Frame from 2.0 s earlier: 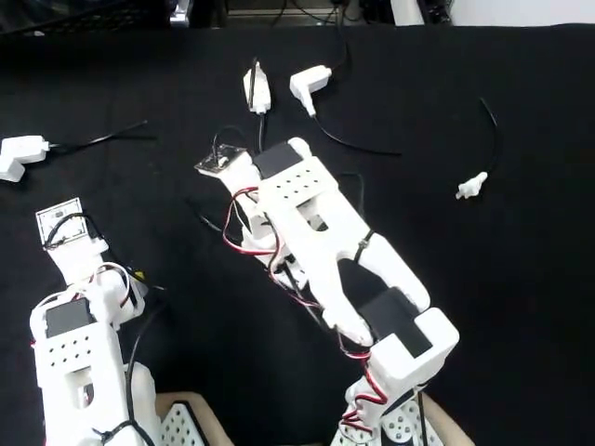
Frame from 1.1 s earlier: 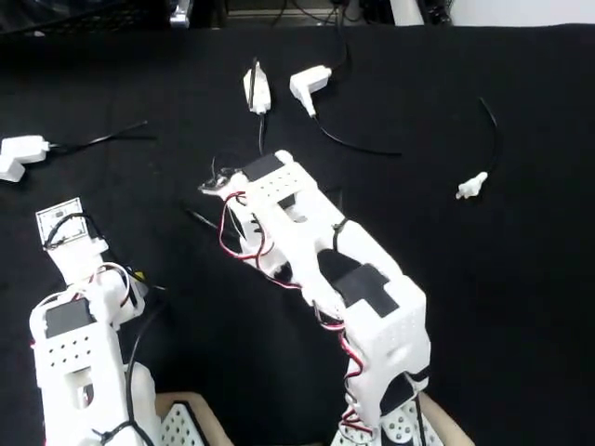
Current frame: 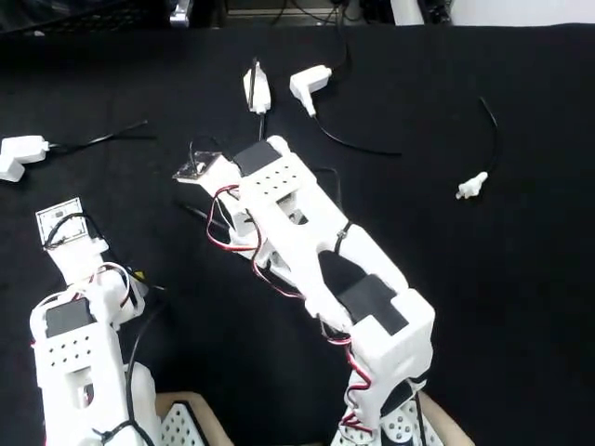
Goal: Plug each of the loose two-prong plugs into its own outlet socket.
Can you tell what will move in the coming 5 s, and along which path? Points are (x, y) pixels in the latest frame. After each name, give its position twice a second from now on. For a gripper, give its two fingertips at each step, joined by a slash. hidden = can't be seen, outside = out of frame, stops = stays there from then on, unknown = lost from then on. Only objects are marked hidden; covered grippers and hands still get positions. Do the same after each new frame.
white outlet socket with black cord: (282, 267) (282, 267) hidden hidden hidden (279, 275) (278, 277) (280, 281) (283, 284) (284, 284) hidden
right gripper: (274, 269)/(292, 253) (274, 269)/(292, 253) (275, 269)/(292, 252) (275, 275)/(292, 257) (275, 281)/(291, 262) (275, 286)/(291, 266) (274, 288)/(289, 267) (275, 291)/(291, 271) (276, 293)/(292, 273) (275, 277)/(291, 258) (270, 199)/(284, 179)

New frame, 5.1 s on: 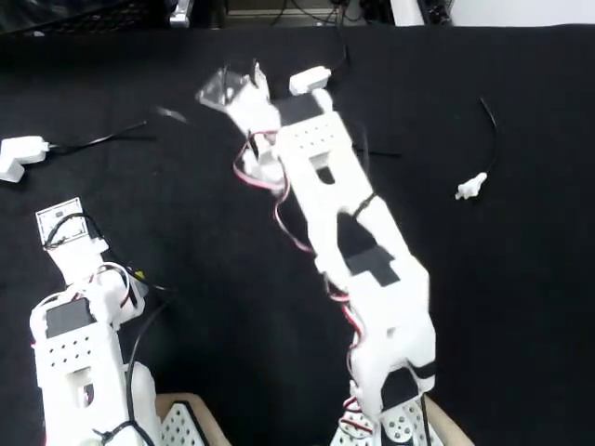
white flat-prong plug with black cord: (472, 185) (472, 185) (472, 185) (472, 185) hidden (472, 185) hidden hidden (460, 166) (460, 165) hidden
right gripper: (269, 183)/(283, 164) (271, 133)/(284, 111) (271, 129)/(284, 106) (301, 124)/(325, 105) (461, 124)/(489, 125) (455, 160)/(482, 162) (452, 181)/(479, 182) (462, 179)/(487, 176) (469, 174)/(489, 160) (465, 177)/(480, 158) (463, 172)/(474, 157)

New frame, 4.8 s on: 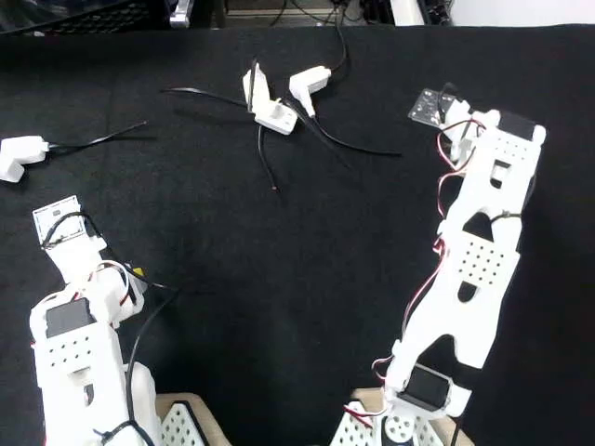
left gripper: (114, 284)/(130, 278) (114, 284)/(130, 278) (114, 284)/(130, 278) (69, 312)/(83, 302) (32, 342)/(43, 329) (21, 361)/(30, 348) (10, 381)/(17, 366) (11, 377)/(20, 362) (12, 373)/(21, 358) (13, 363)/(24, 347) outside
right gripper: (463, 174)/(475, 156) (464, 170)/(471, 159) (419, 142)/(428, 132) (284, 168)/(293, 158) (201, 194)/(212, 183) (193, 196)/(205, 184) (184, 197)/(198, 184) (322, 161)/(339, 154) (323, 259)/(337, 251) (325, 275)/(338, 267) (325, 275)/(338, 267)

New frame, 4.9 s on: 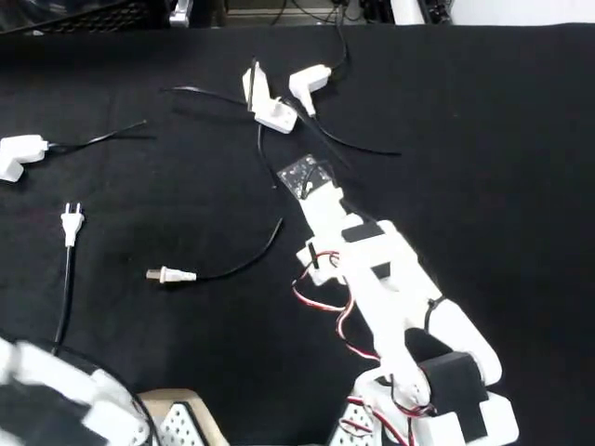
white outlet socket with black cord: (7, 168) (7, 168) (7, 168) (7, 168) (7, 168) hidden hidden hidden (177, 218) (212, 247) (212, 253)
left gripper: outside outside outside outside (2, 177)/(9, 154) (9, 164)/(21, 144) (34, 153)/(52, 138) (96, 166)/(119, 160) (166, 208)/(189, 208) (201, 238)/(225, 239) (200, 243)/(227, 244)
right gripper: (325, 275)/(338, 267) (325, 275)/(338, 267) (325, 275)/(338, 267) (325, 275)/(338, 267) (325, 275)/(338, 267) (325, 275)/(338, 267) (328, 274)/(341, 266) (333, 271)/(346, 263) (338, 269)/(351, 261) stops

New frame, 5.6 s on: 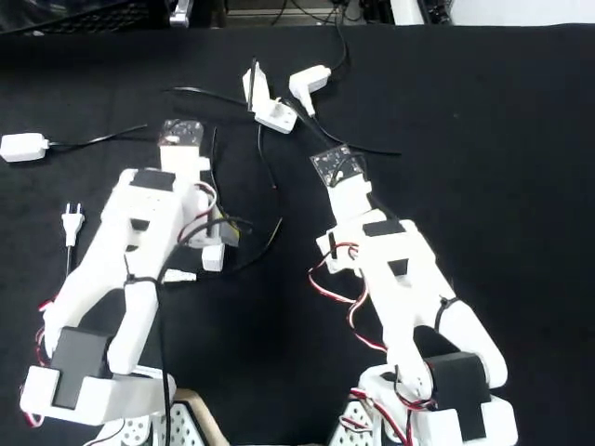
white outlet socket with black cord: (214, 252) (251, 254) (247, 248) (238, 243) stops
left gripper: (201, 241)/(234, 239) (236, 246)/(280, 251) (198, 205)/(252, 205) (159, 194)/(219, 190) (145, 225)/(203, 222) (135, 253)/(191, 250) (155, 258)/(205, 257) (171, 261)/(215, 265) (166, 250)/(202, 274) (161, 271)/(186, 306) (168, 266)/(181, 299)

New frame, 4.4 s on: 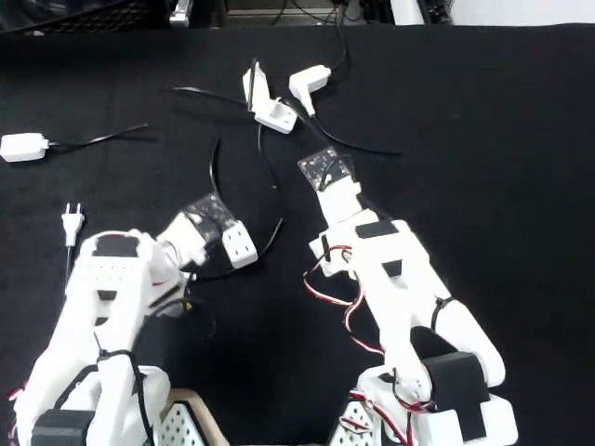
white flat-prong plug with black cord: (174, 275) (174, 275) (174, 275) hidden hidden hidden hidden hidden hidden (153, 164) (214, 201)
white outlet socket with black cord: (238, 243) (238, 243) (238, 243) (238, 243) (238, 243) (231, 210) (219, 154) (192, 182) (196, 213) stops
left gripper: (160, 271)/(187, 307) (167, 267)/(181, 300) (156, 264)/(165, 296) (159, 264)/(165, 296) (168, 266)/(172, 289) (169, 246)/(173, 261) (166, 210)/(172, 221) (152, 196)/(160, 205) (123, 213)/(134, 216) (145, 163)/(160, 161) (208, 197)/(223, 200)

